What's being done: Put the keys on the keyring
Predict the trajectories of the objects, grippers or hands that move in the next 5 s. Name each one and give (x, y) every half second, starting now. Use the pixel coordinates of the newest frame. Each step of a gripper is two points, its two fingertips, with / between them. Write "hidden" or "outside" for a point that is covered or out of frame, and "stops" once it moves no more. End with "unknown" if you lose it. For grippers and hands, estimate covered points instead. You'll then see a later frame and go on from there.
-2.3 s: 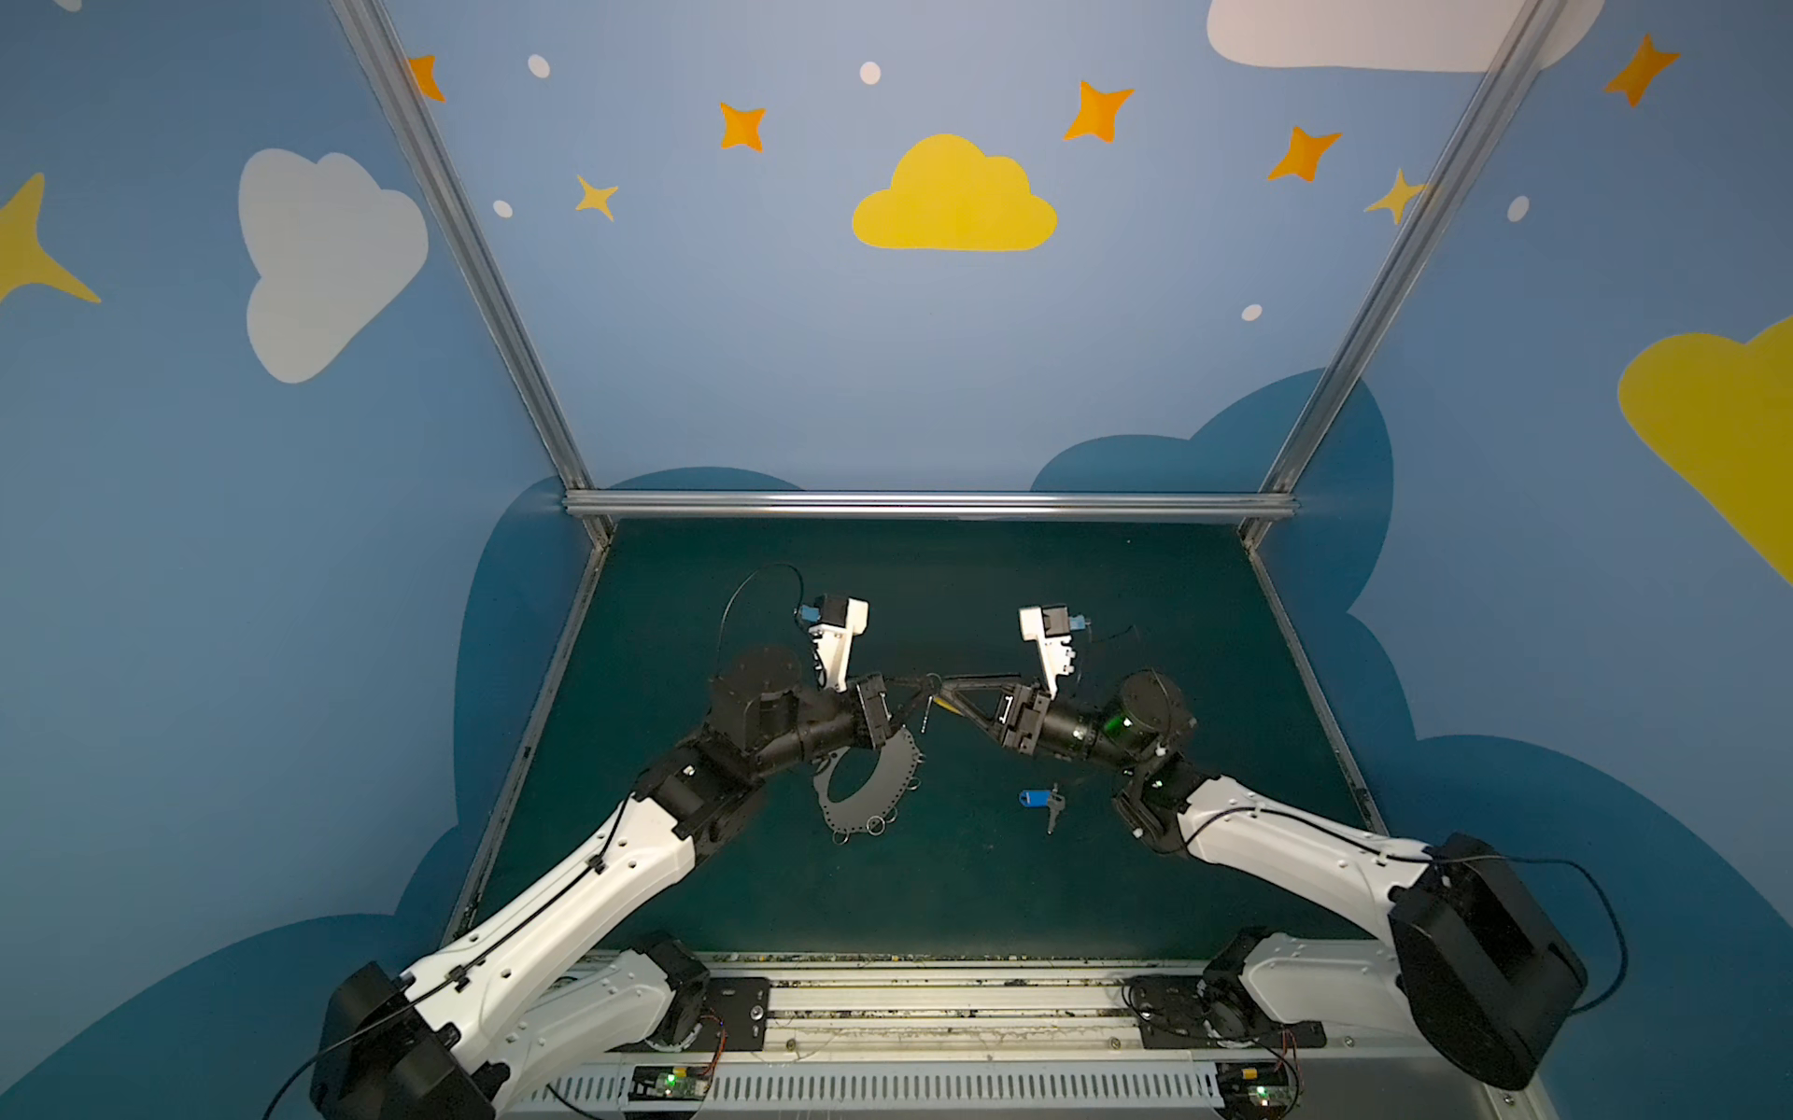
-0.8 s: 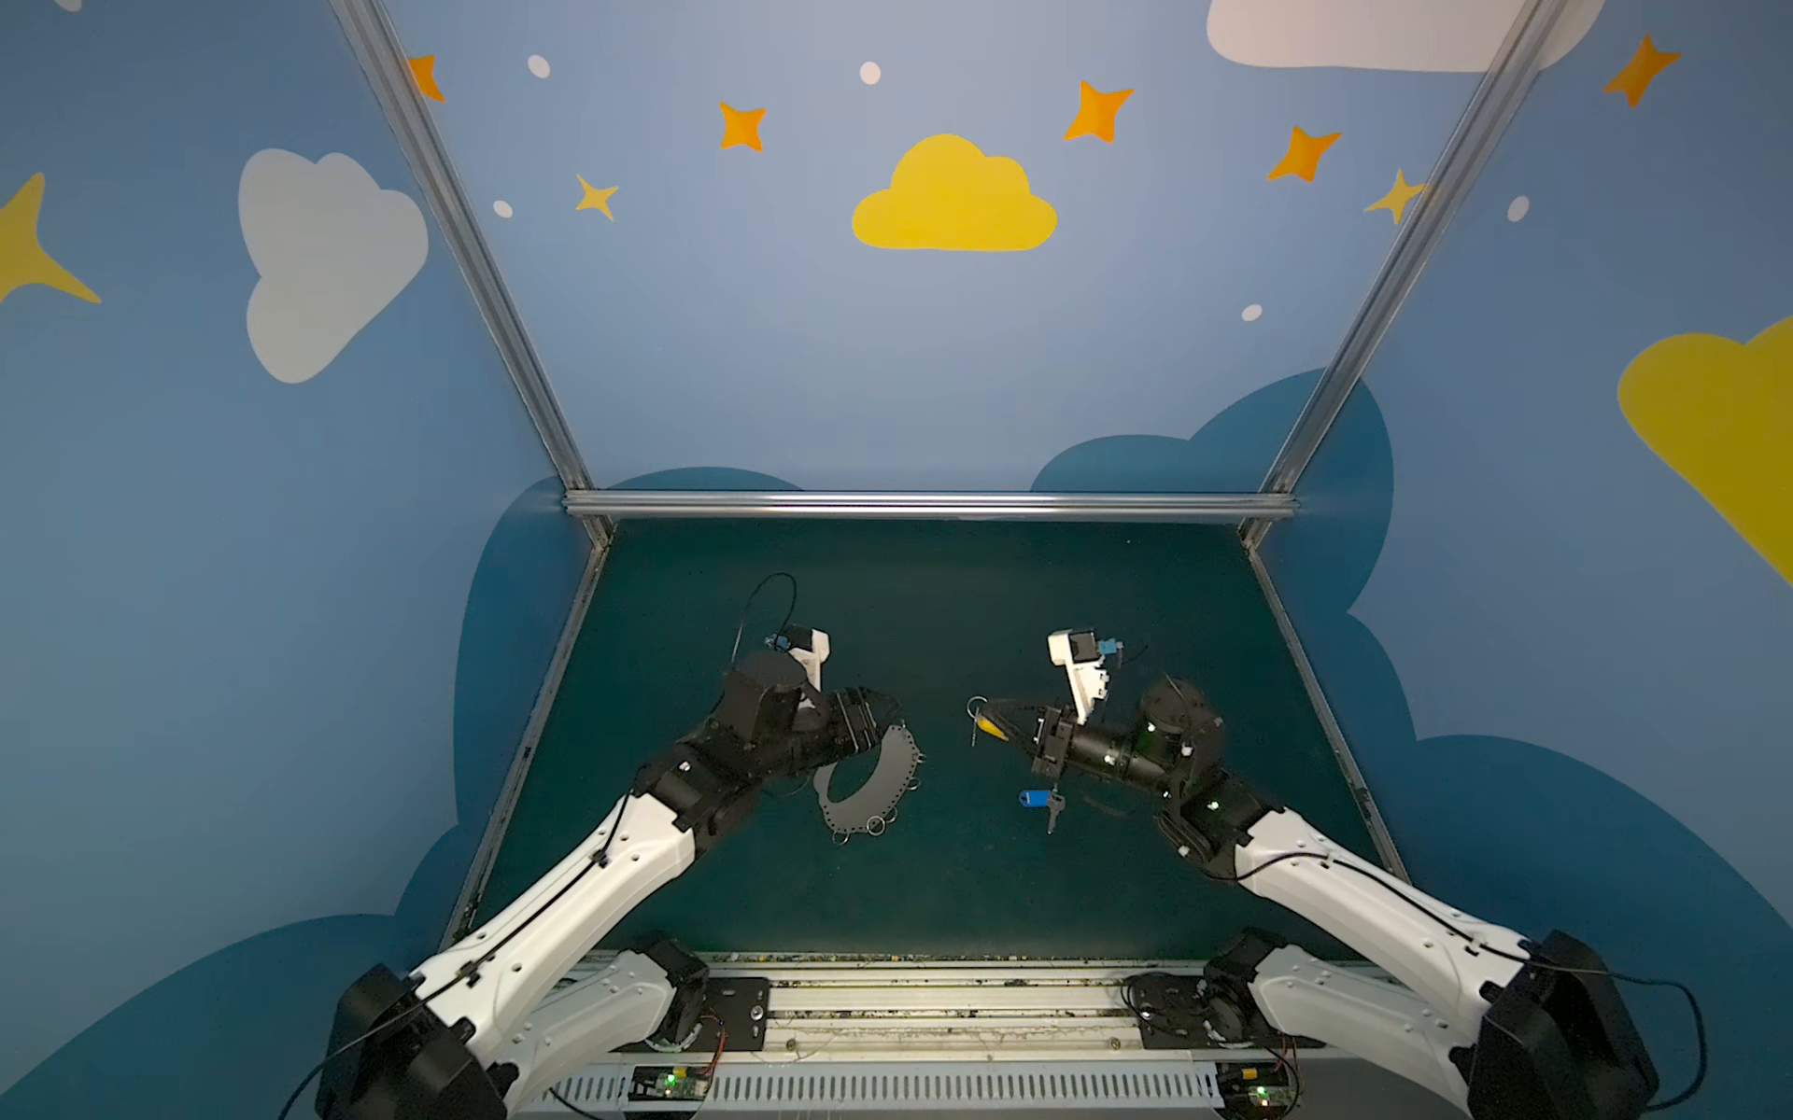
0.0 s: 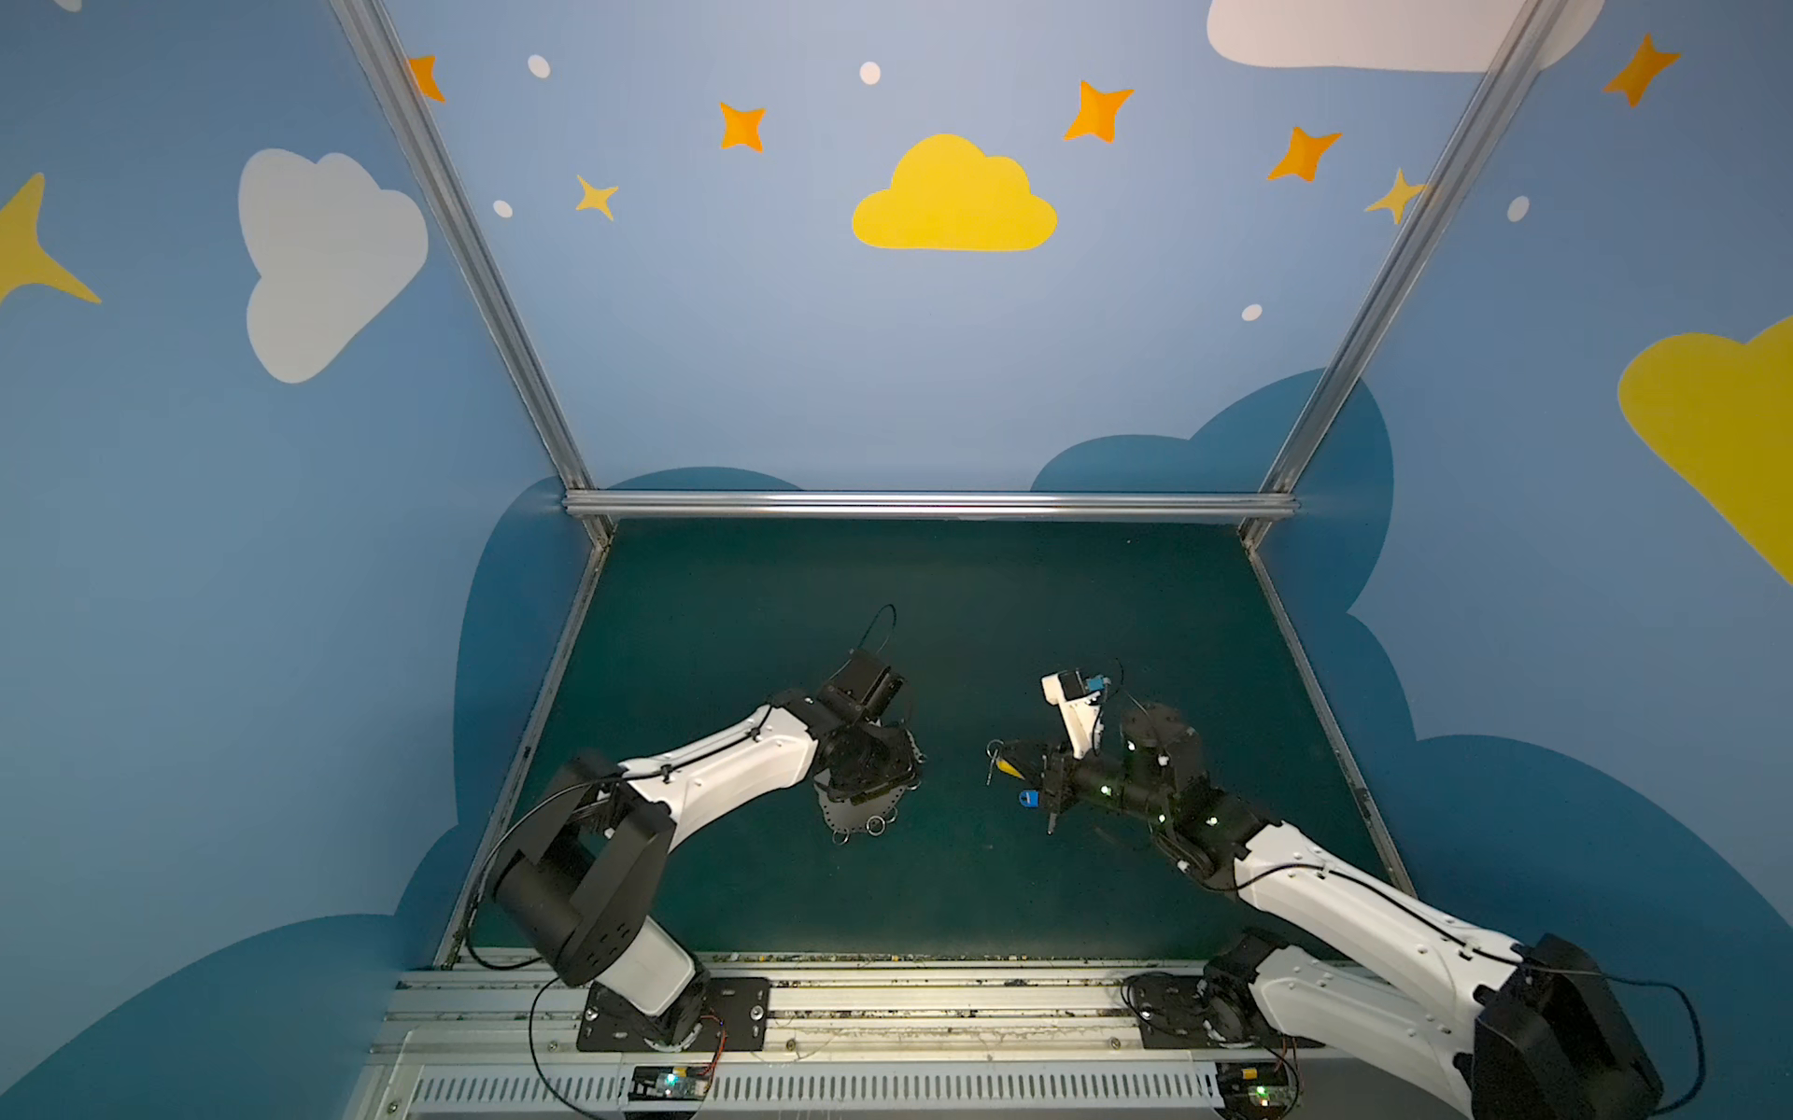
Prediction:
key with yellow tag: (1003, 764) (1008, 764) (1011, 764) (1009, 766) (1003, 771) (997, 782) (972, 807) (964, 809) (942, 808) (929, 801) (915, 794)
left gripper: (908, 776)/(894, 787) (897, 773)/(881, 783) (860, 773)/(846, 781) (865, 773)/(851, 781) stops
right gripper: (1003, 748)/(1006, 762) (1007, 748)/(1010, 762) (1009, 748)/(1011, 762) (1007, 749)/(1010, 763) (1002, 754)/(1005, 768) (992, 765)/(995, 779) (968, 790)/(971, 804) (959, 792)/(962, 806) (936, 791)/(939, 805) (924, 784)/(927, 798) (912, 777)/(915, 791)

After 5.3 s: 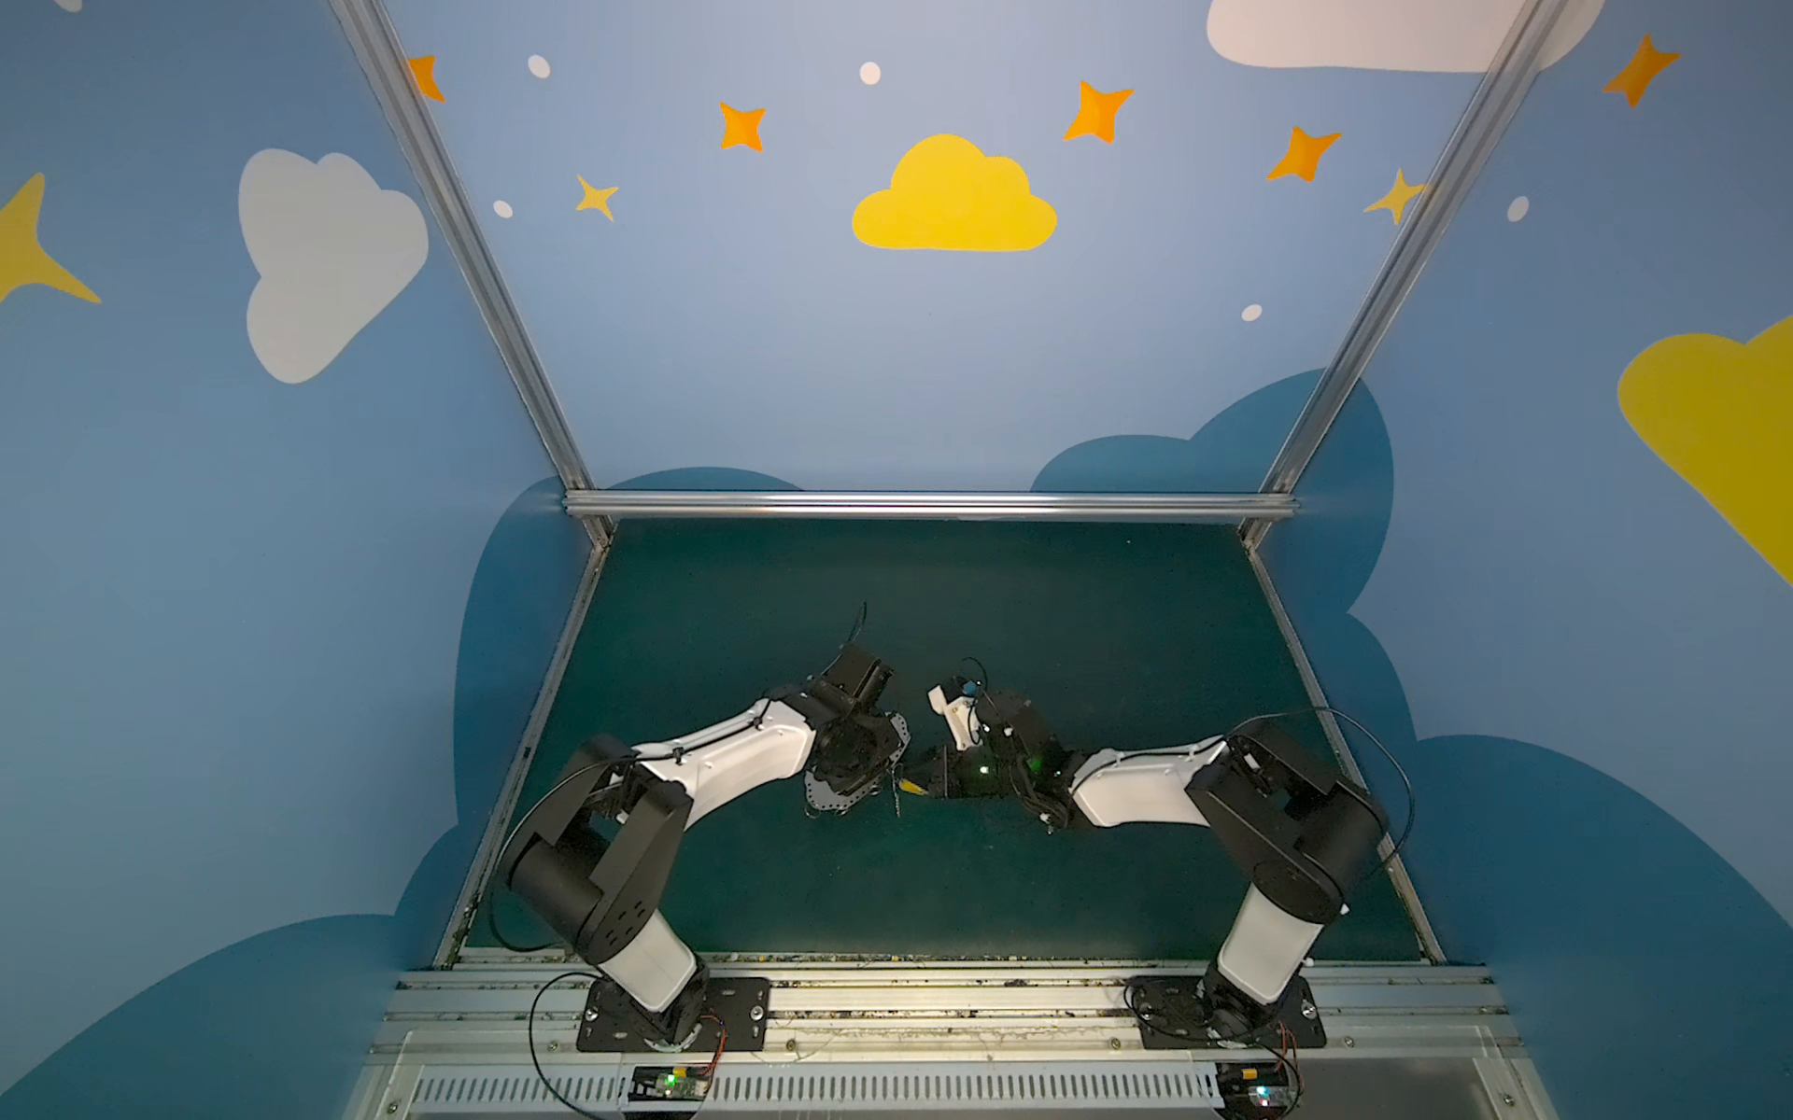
grey metal keyring plate: (855, 764) (852, 762) (855, 759) (863, 759) (877, 758) (890, 756) stops
left gripper: (877, 770)/(866, 778) (874, 767)/(863, 776) (874, 764)/(863, 773) (883, 759)/(874, 770) (892, 756)/(884, 768) (902, 754)/(894, 765) stops
right gripper: (905, 773)/(908, 787) (899, 776)/(902, 790) (894, 770)/(896, 784) (899, 770)/(905, 784) (912, 765)/(917, 779) (924, 760)/(930, 774) (913, 767)/(919, 784) (920, 763)/(931, 789) (926, 759)/(937, 787) (937, 768)/(946, 795) (947, 771)/(955, 796)

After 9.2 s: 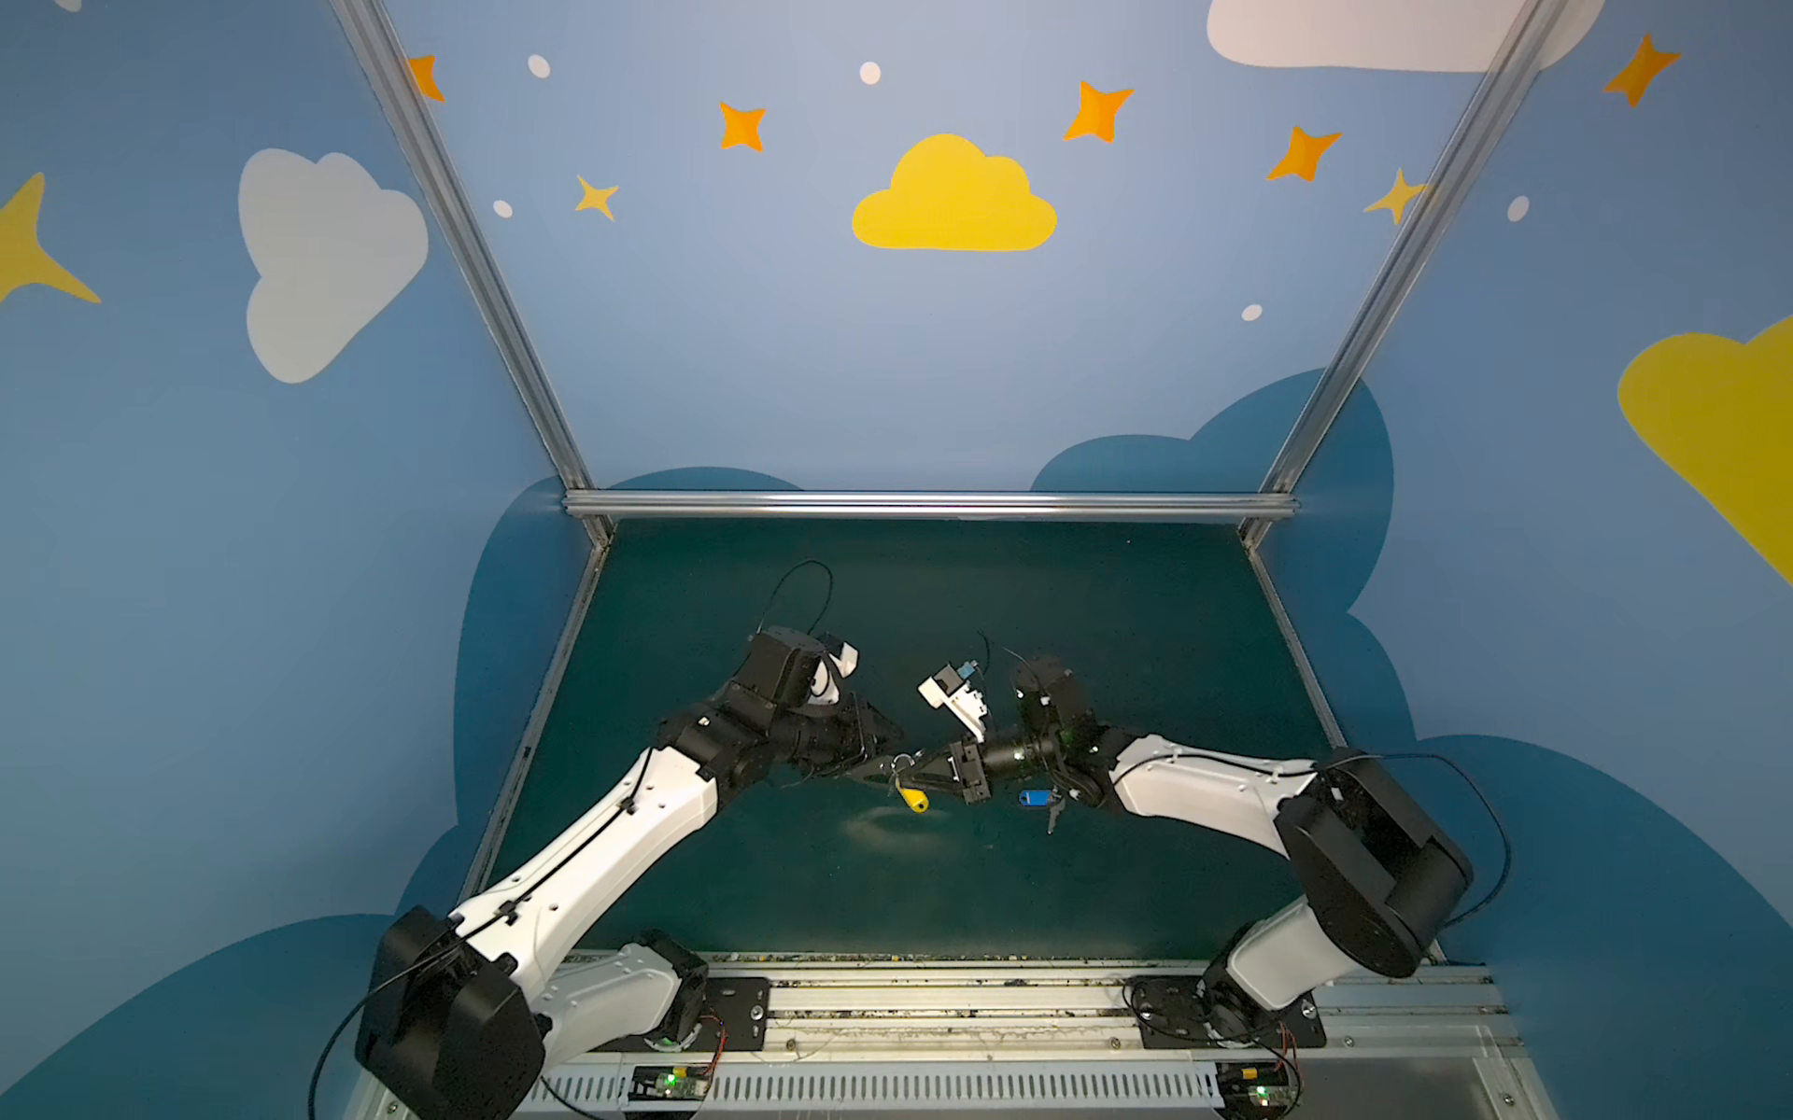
key with yellow tag: (910, 795) (914, 793) (918, 791) (921, 787) (923, 786) (924, 784) (927, 778) (929, 772) (925, 767) (926, 752) (910, 746)
right gripper: (905, 770)/(910, 784) (905, 770)/(910, 784) (909, 767)/(913, 781) (915, 763)/(918, 777) (917, 761)/(920, 774) (919, 759)/(922, 770) (919, 756)/(924, 767) (927, 748)/(933, 762) (938, 729)/(944, 744) (933, 703)/(939, 723) (917, 729)/(924, 753)

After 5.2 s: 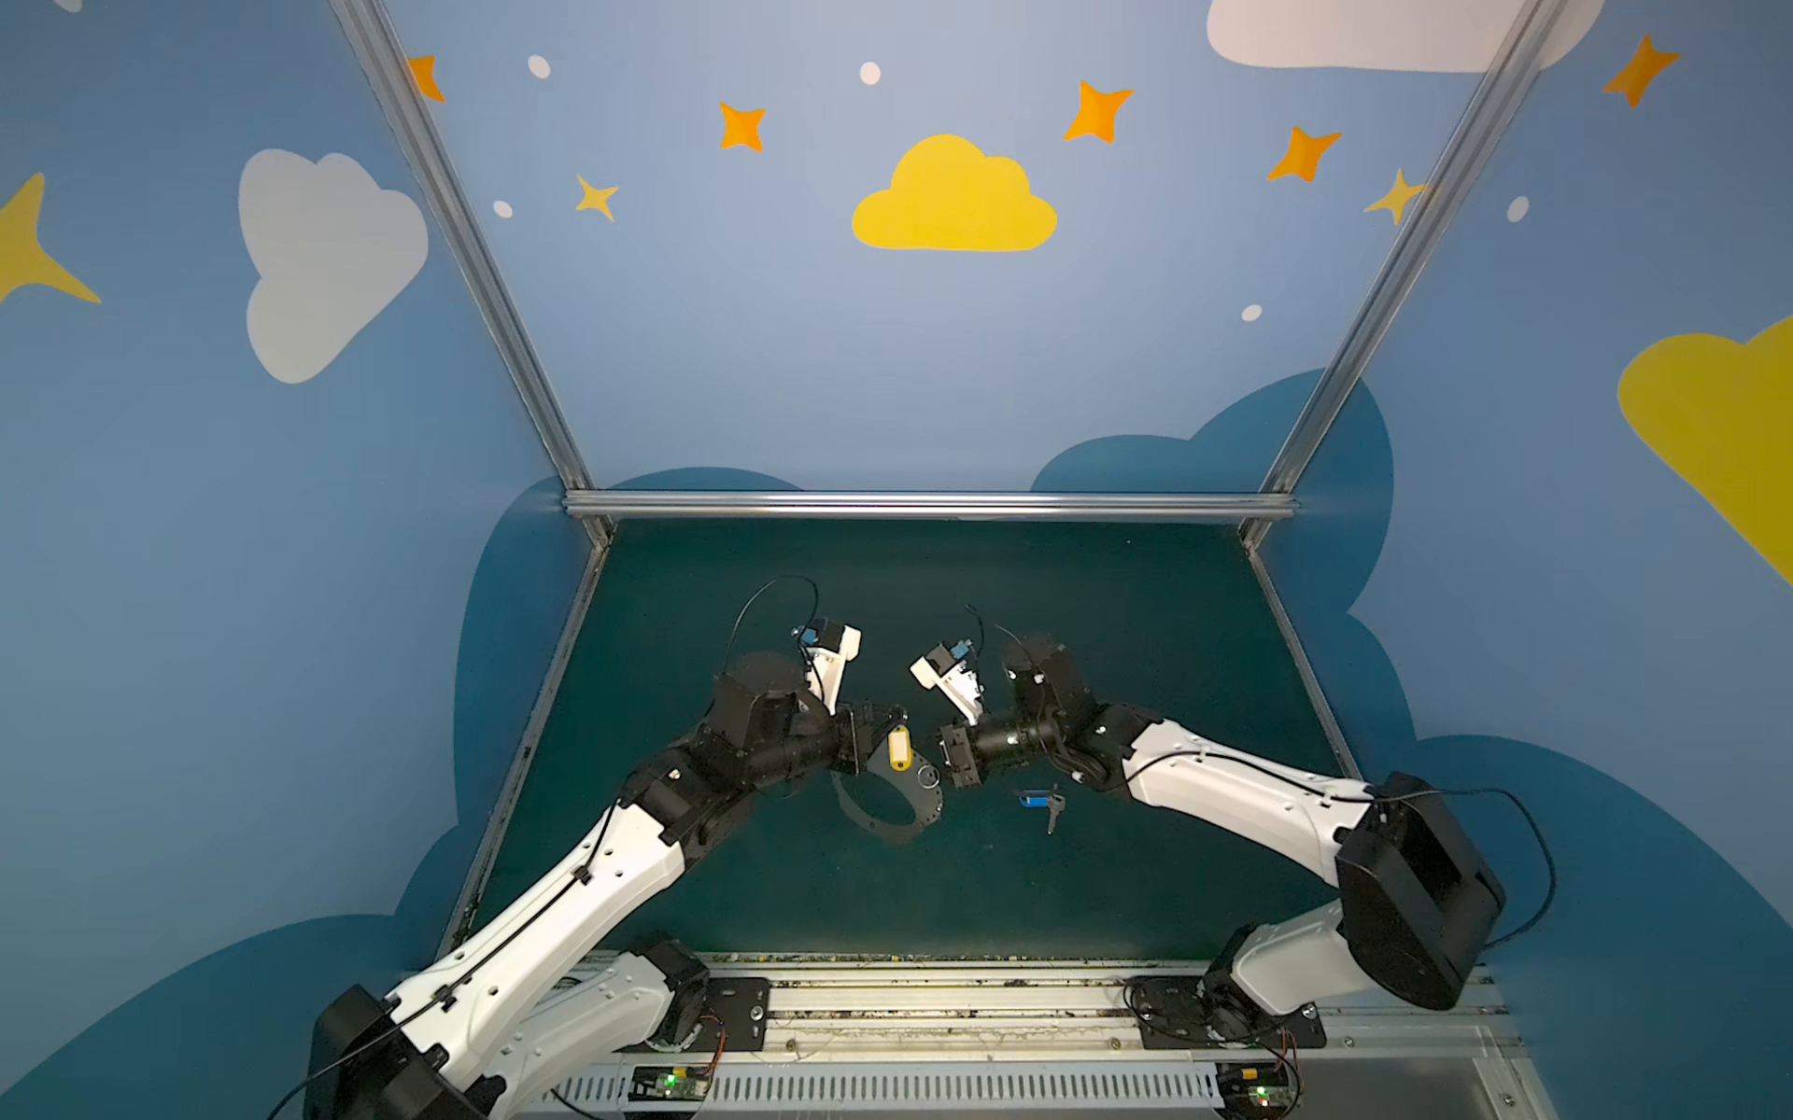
grey metal keyring plate: (888, 787) (913, 742) (933, 716) (936, 730) (936, 755) (925, 751) (909, 745) (905, 747) (904, 745) (887, 746) (907, 755)
right gripper: (913, 748)/(922, 773) (922, 722)/(930, 739) (920, 710)/(926, 732) (926, 705)/(931, 729) (929, 715)/(935, 734) (925, 722)/(933, 743) (929, 730)/(934, 757) (935, 709)/(937, 744) (929, 723)/(932, 753) stops

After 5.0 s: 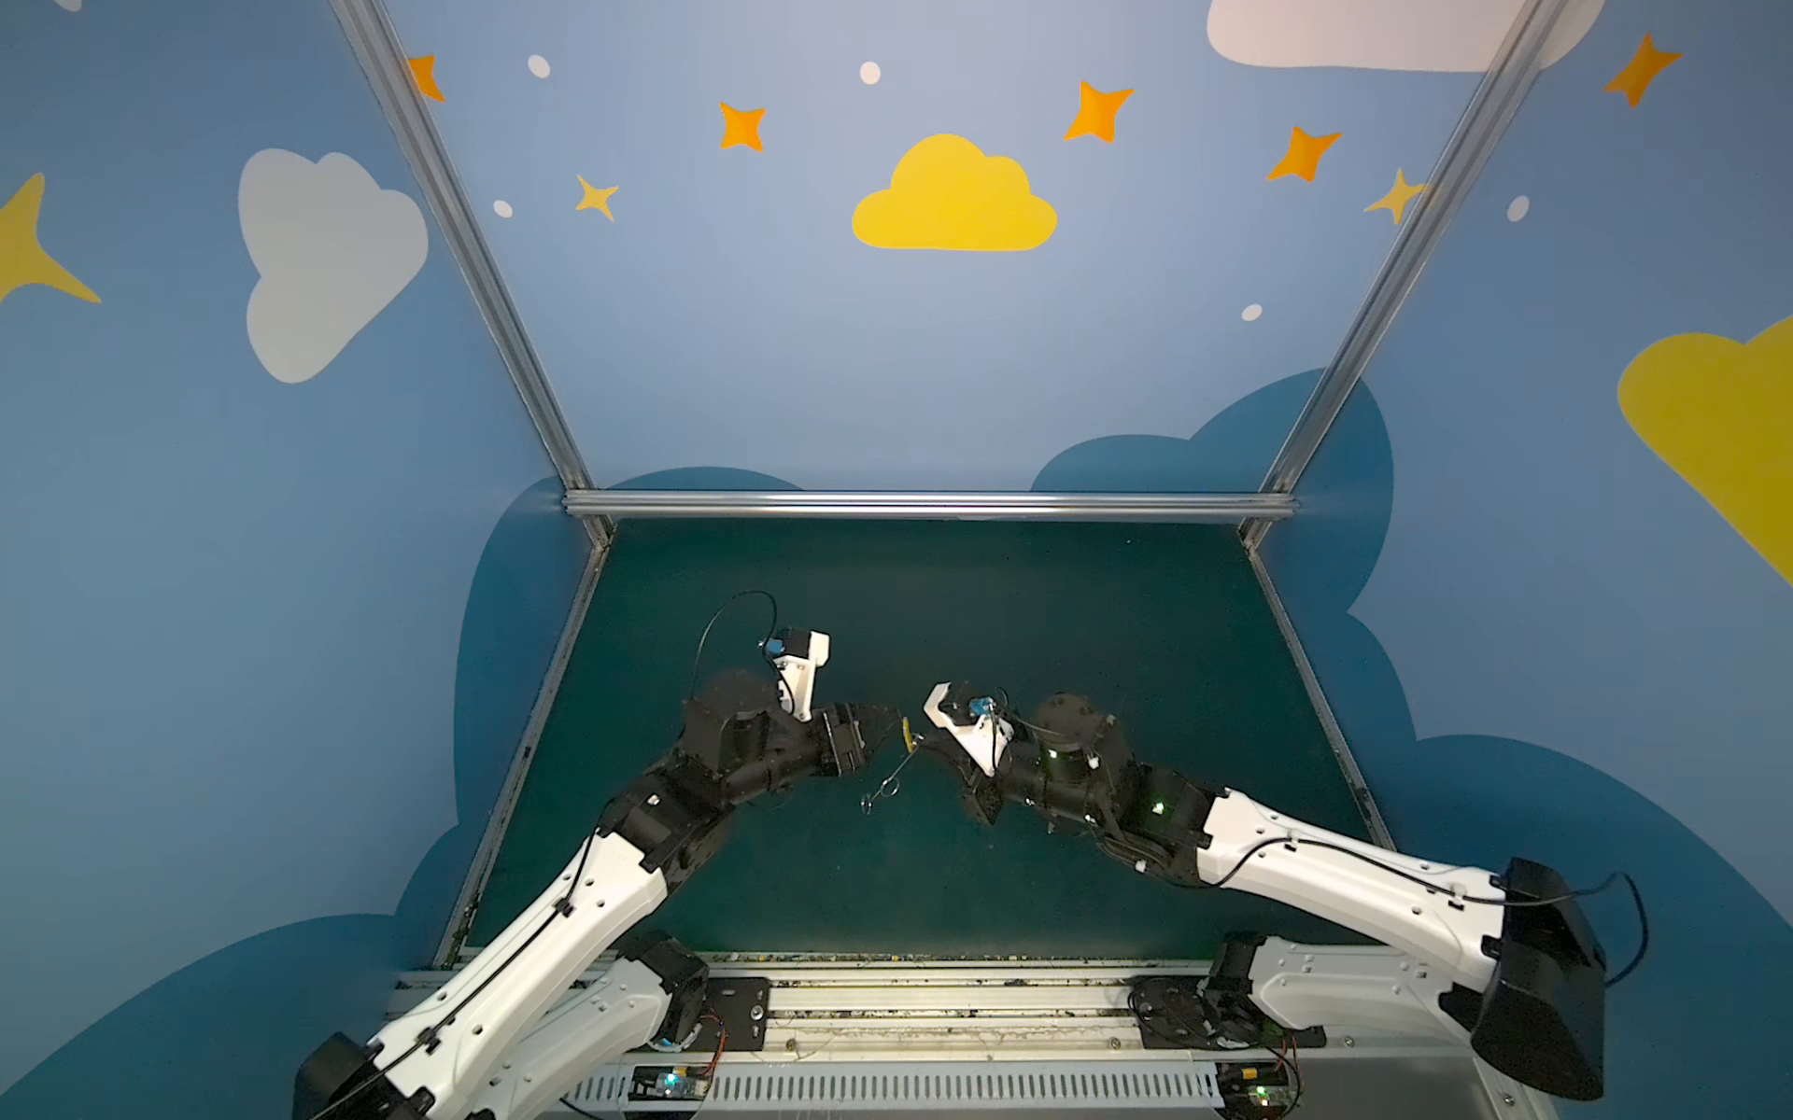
grey metal keyring plate: (905, 756) (930, 748) (924, 741) (918, 735) (916, 730) (904, 721) (856, 699) (891, 719) (904, 736) stops
key with yellow tag: (908, 734) (936, 725) (925, 714) (912, 705) (889, 702) (871, 700) hidden (855, 706) hidden (857, 725) hidden
left gripper: (883, 714)/(885, 745) (910, 734)/(902, 762) (915, 743)/(907, 762) (917, 749)/(909, 760) (907, 744)/(899, 755) (890, 735)/(881, 746) (842, 713)/(833, 724) (879, 738)/(871, 749) (893, 729)/(873, 756) (874, 741)/(858, 767) (895, 753)/(877, 775)
right gripper: (919, 734)/(924, 748) (941, 720)/(944, 734) (940, 710)/(944, 724) (943, 702)/(949, 717) (967, 698)/(974, 718) (987, 699)/(997, 724) (993, 721)/(1007, 746) (999, 723)/(1013, 750) (1005, 720)/(1016, 748) (1010, 731)/(1021, 759) (1030, 747)/(1039, 780)

